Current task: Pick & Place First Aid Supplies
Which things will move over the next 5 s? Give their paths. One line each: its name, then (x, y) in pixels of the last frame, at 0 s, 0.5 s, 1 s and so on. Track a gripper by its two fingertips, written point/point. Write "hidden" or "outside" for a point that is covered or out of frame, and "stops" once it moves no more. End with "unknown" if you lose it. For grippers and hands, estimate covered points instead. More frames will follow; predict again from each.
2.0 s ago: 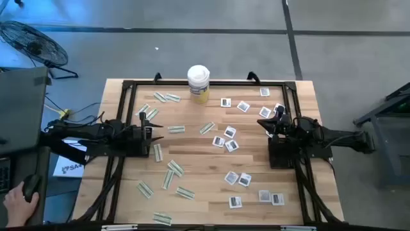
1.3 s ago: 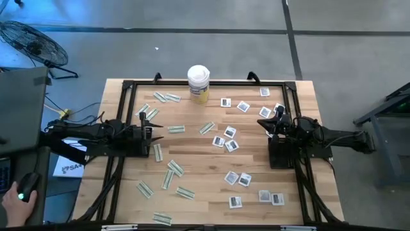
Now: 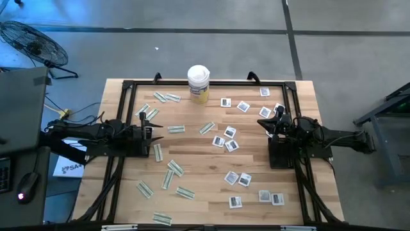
robot's right gripper: (257, 121)/(257, 120) (258, 120)/(258, 120) (260, 116)/(260, 116) (250, 124)/(250, 124) (235, 139)/(235, 136) (235, 142)/(236, 138) (235, 141)/(236, 138) (232, 140)/(233, 137) (232, 139)/(234, 136) (232, 140)/(233, 137) (230, 142)/(231, 139)

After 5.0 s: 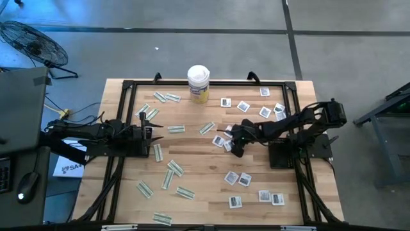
white square wipe packet: (229, 145) (230, 148) (234, 148) (253, 145) (273, 142) hidden hidden hidden (276, 150) stops
robot's right gripper: (230, 142)/(231, 139) (231, 144)/(231, 144) (234, 142)/(234, 142) (256, 139)/(256, 139) (277, 136)/(277, 136) (278, 143)/(278, 143) (278, 144)/(280, 142) (248, 137)/(250, 134) (230, 128)/(232, 126) stops

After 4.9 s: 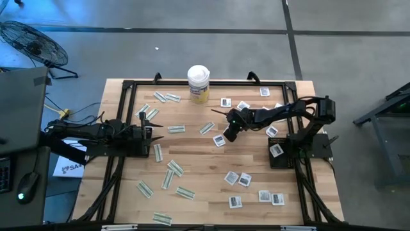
white square wipe packet: (229, 131) (231, 130) (233, 130) hidden hidden (279, 153) stops
robot's right gripper: (229, 128)/(231, 125) (230, 127)/(230, 127) (231, 125)/(232, 125) (257, 140)/(257, 140) (277, 141)/(277, 141) (280, 145)/(280, 145) (284, 147)/(285, 145) (244, 145)/(245, 142) (217, 147)/(218, 144) (214, 147)/(215, 144) (214, 145)/(215, 142)

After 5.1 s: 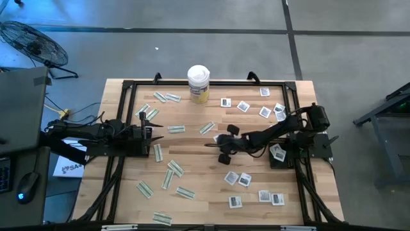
white square wipe packet: (219, 140) (219, 140) (219, 140) (227, 142) (235, 144) (257, 146) hidden hidden hidden hidden hidden
robot's right gripper: (216, 145)/(217, 143) (217, 146)/(217, 144) (217, 148)/(218, 145) (220, 145)/(220, 145) (222, 146)/(222, 146) (255, 149)/(255, 149) (276, 149)/(276, 149) (275, 152)/(275, 152) (278, 150)/(278, 150) (270, 154)/(271, 151) (253, 179)/(254, 177)

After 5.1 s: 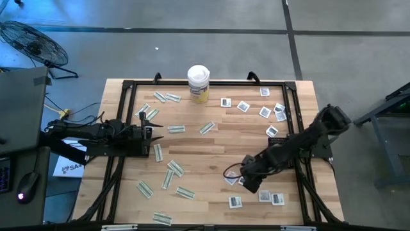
robot's right gripper: (254, 180)/(255, 178) (249, 176)/(253, 172) (248, 178)/(252, 175) (249, 179)/(252, 176) (249, 181)/(252, 178) (248, 181)/(252, 178) (248, 178)/(250, 177) (250, 177)/(250, 177) (251, 172)/(252, 171) stops

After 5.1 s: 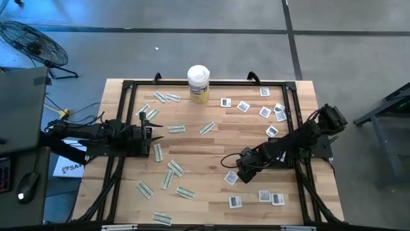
robot's right gripper: (249, 174)/(252, 171) (250, 172)/(251, 172) (251, 172)/(251, 171) (270, 159)/(270, 159) (282, 149)/(282, 149) (281, 151)/(281, 151) (281, 152)/(281, 151) (284, 147)/(287, 144) (273, 140)/(276, 137) (269, 137)/(272, 135) (264, 127)/(269, 125)

